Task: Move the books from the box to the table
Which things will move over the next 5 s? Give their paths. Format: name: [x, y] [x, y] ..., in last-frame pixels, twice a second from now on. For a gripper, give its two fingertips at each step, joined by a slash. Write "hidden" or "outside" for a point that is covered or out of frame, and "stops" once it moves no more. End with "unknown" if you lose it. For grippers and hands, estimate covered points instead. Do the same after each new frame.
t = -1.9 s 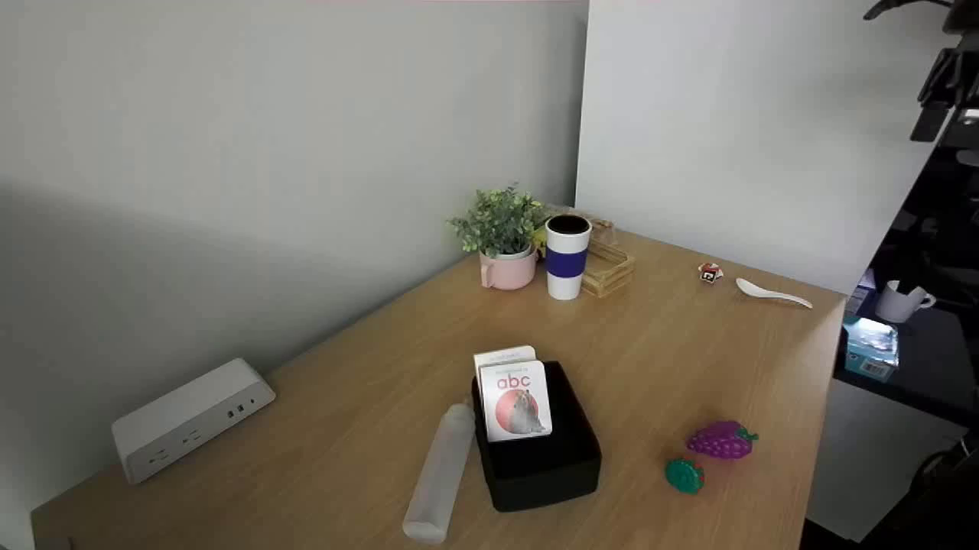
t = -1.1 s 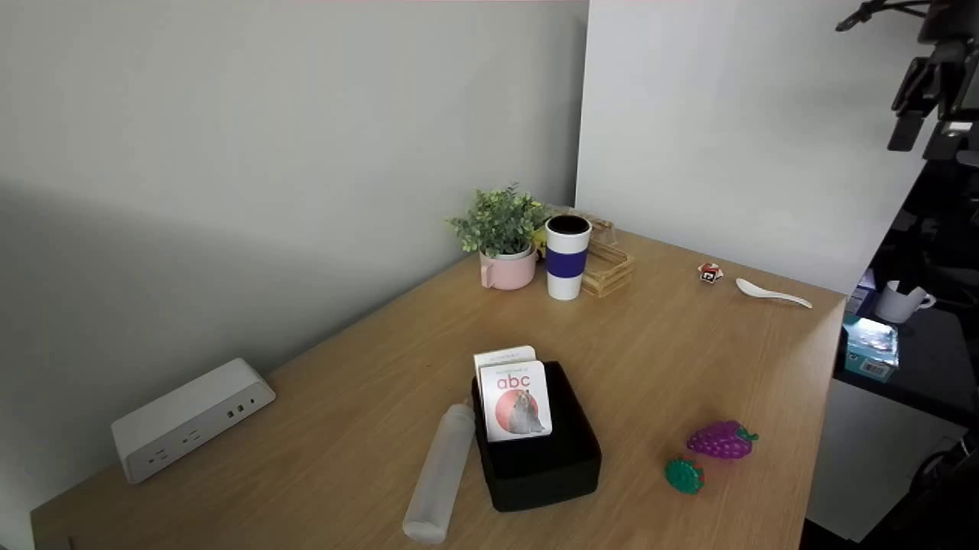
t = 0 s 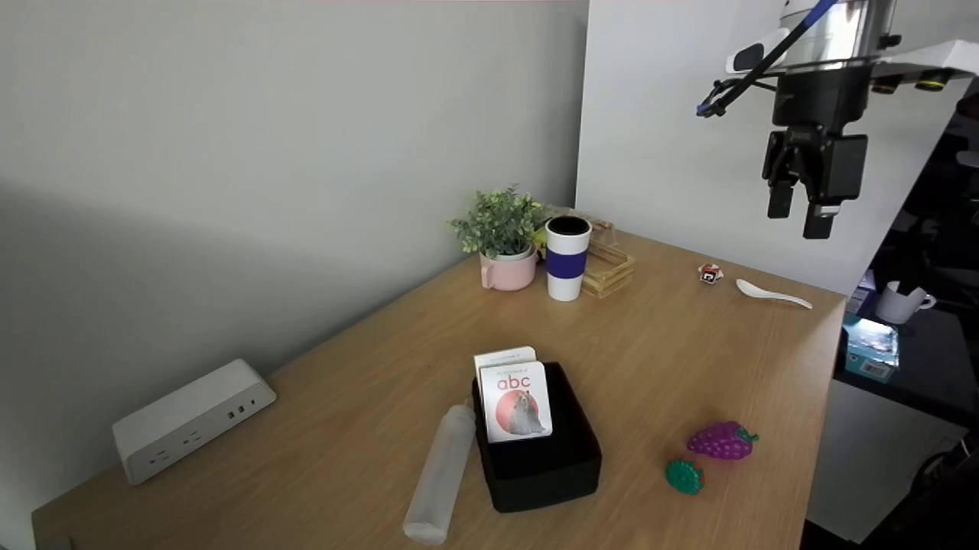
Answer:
gripper: [778, 216]/[814, 235] [773, 218]/[813, 237] [724, 223]/[769, 245] [647, 252]/[683, 274] [575, 287]/[584, 310] [548, 320]/[556, 346] [546, 344]/[553, 370] [546, 346]/[554, 372] [545, 351]/[554, 378] [543, 364]/[551, 392] [542, 360]/[550, 389]

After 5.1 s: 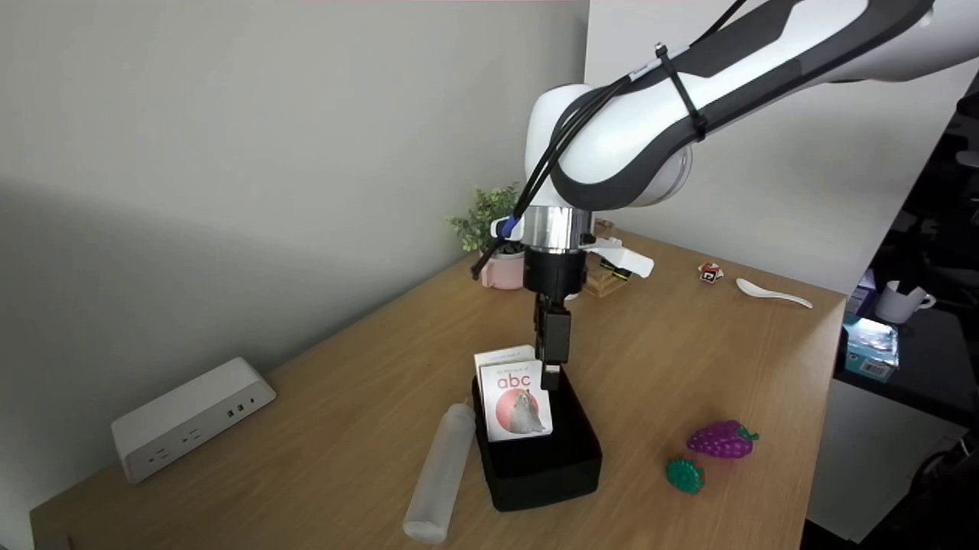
abc book with bear cover: [516, 400] [516, 400] [516, 400] [517, 402] [517, 402] [517, 402] [517, 402] [515, 403] [509, 408] [503, 414] [501, 416]
gripper: [542, 359]/[549, 388] [540, 357]/[547, 386] [543, 361]/[549, 390] [543, 361]/[549, 390] [542, 359]/[548, 388] [545, 355]/[550, 383] [547, 355]/[551, 382] [542, 373]/[546, 401] [539, 381]/[542, 404] [536, 391]/[538, 398] [534, 392]/[535, 396]

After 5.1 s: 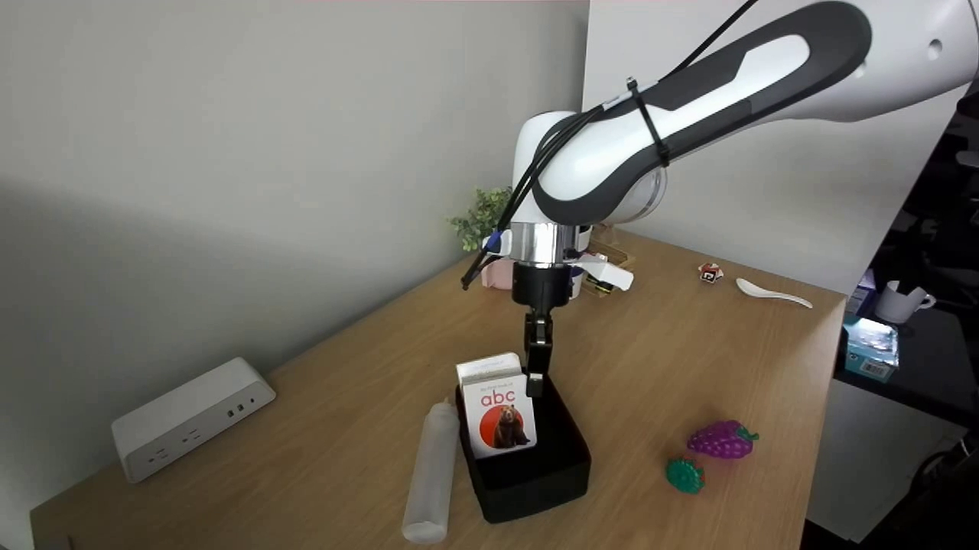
abc book with bear cover: [500, 416] [491, 402] [481, 388] [482, 363] [490, 332] [500, 314] [516, 324] [531, 332] [537, 333] [543, 326] [526, 321]
gripper: [534, 392]/[534, 396] [528, 389]/[528, 393] [515, 370]/[516, 374] [512, 341]/[513, 346] [521, 308]/[521, 313] [535, 294]/[534, 299] [553, 308]/[552, 313] [565, 320]/[564, 324] [569, 319]/[568, 324] [575, 313]/[573, 318] [554, 312]/[551, 317]

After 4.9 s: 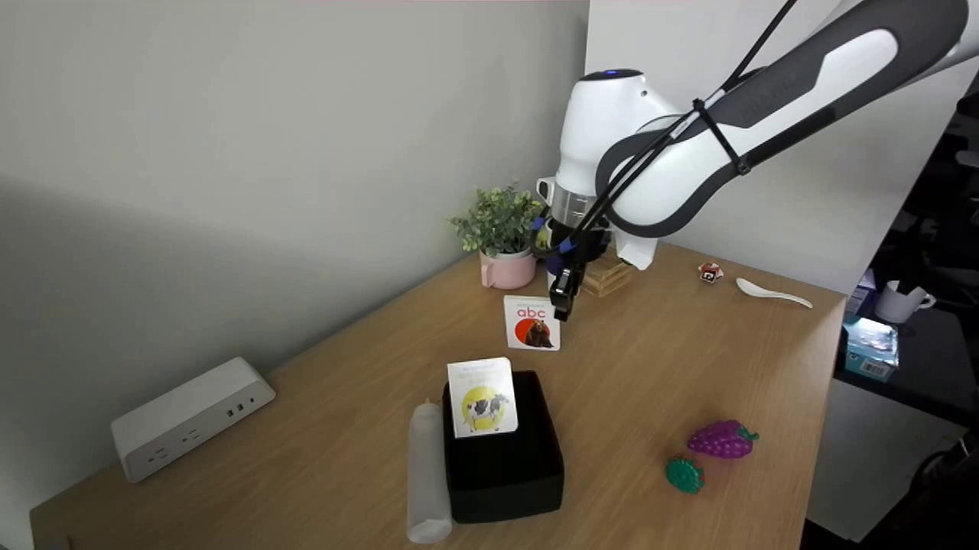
abc book with bear cover: [532, 322] [509, 316] stops
gripper: [564, 314]/[561, 319] [540, 313]/[538, 318] [540, 313]/[538, 318] [544, 314]/[542, 319] [548, 311]/[543, 320] [554, 299]/[539, 324] [548, 295]/[526, 325] [527, 292]/[495, 320] [511, 307]/[482, 339] [505, 326]/[490, 353] [527, 349]/[525, 370]

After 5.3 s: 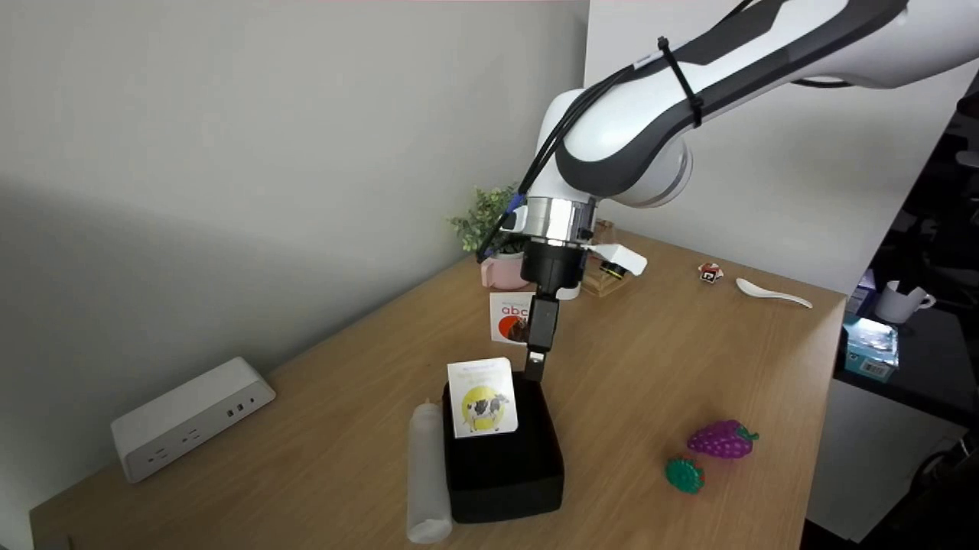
book with cow cover: [482, 397] [482, 397] [481, 398] [479, 398] [479, 399] [479, 399] [480, 400] [476, 397] [472, 393] [466, 380] [453, 352]
black box: [503, 448] [503, 448] [502, 447] [501, 446] [500, 446] [500, 446] [500, 446] [493, 440] [487, 435] [481, 432] [470, 427]
translucent squeeze bottle: [428, 472] [428, 472] [428, 472] [427, 472] [427, 472] [427, 472] [427, 472] [420, 473] [415, 474] [407, 476] [390, 479]
gripper: [534, 359]/[532, 380] [519, 363]/[518, 388] [507, 358]/[507, 387] [503, 351]/[503, 379] [502, 350]/[502, 377] [501, 359]/[500, 387] [499, 367]/[498, 386] [496, 375]/[496, 381] [491, 371]/[491, 375] [484, 368]/[483, 372] [465, 342]/[463, 346]

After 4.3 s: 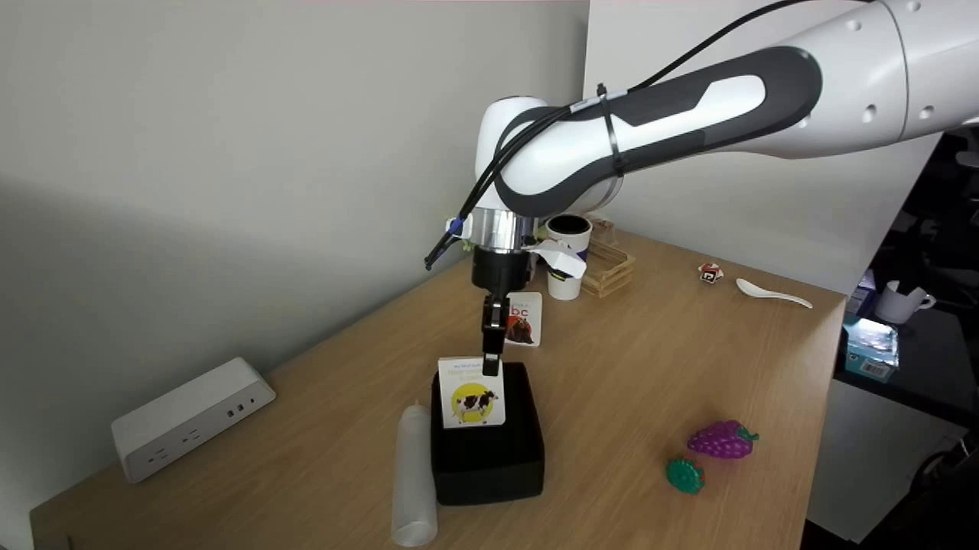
book with cow cover: [471, 393] [459, 365] [447, 337] [478, 329] [517, 325] [544, 326] [558, 334] [565, 337] [556, 332] [547, 327] [542, 330]
black box: [486, 434] [475, 429] [464, 424] stops
translucent squeeze bottle: [415, 475] [398, 478] [382, 481] [372, 483] [364, 485] [353, 487] [341, 490] [334, 492] [340, 490] [345, 489] [325, 493]
gripper: [491, 370]/[490, 375] [470, 357]/[469, 362] [466, 322]/[463, 327] [488, 304]/[485, 309] [534, 305]/[531, 309] [567, 315]/[564, 321] [584, 322]/[581, 327] [584, 325]/[581, 331] [581, 322]/[578, 327] [566, 314]/[563, 320] [560, 320]/[557, 325]

